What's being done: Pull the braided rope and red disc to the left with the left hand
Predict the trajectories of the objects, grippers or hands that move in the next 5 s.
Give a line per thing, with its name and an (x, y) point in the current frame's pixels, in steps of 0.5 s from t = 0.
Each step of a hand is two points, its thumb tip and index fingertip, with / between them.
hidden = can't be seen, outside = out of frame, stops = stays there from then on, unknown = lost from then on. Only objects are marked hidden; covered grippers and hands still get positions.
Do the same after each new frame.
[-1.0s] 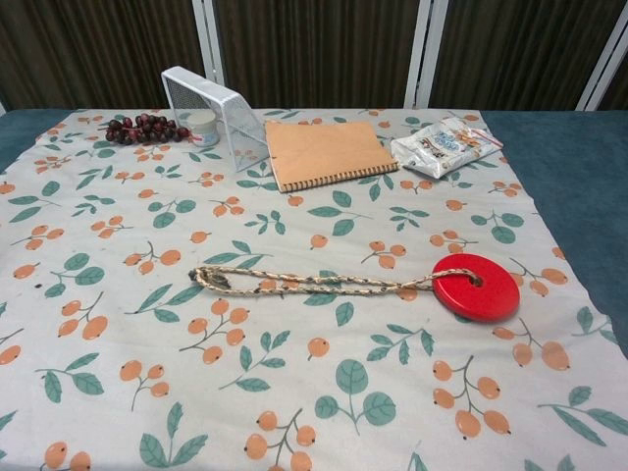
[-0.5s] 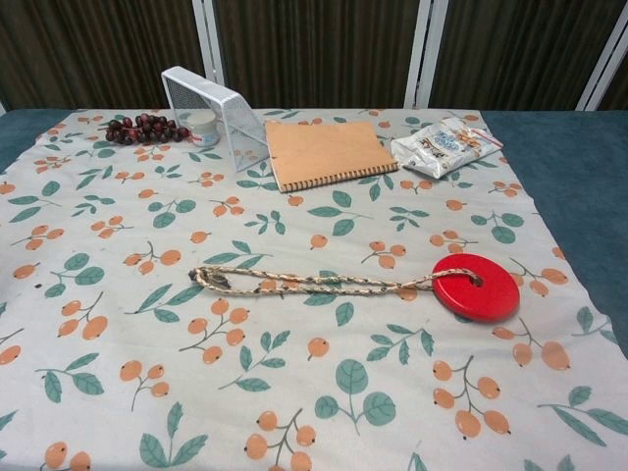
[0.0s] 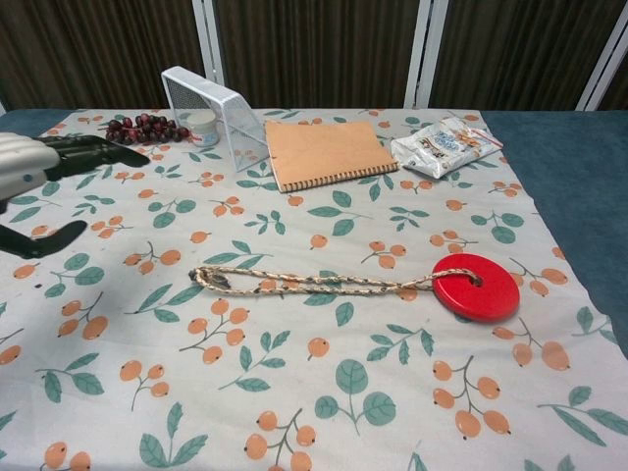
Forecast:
red disc: (476, 287) (476, 287) (476, 287) (476, 287) (454, 287) (424, 287) (194, 278) (38, 268) (28, 267) stops
braided rope: (324, 282) (324, 282) (324, 282) (324, 283) (301, 292) (271, 262) (78, 241) (14, 249) (12, 251) (23, 232) (38, 244)
left robot hand: (85, 225)/(148, 161) (170, 274)/(235, 233) (166, 293)/(222, 270) (167, 297)/(213, 284) (173, 291)/(175, 287) (137, 240)/(139, 234) outside outside outside (0, 201)/(33, 149) outside

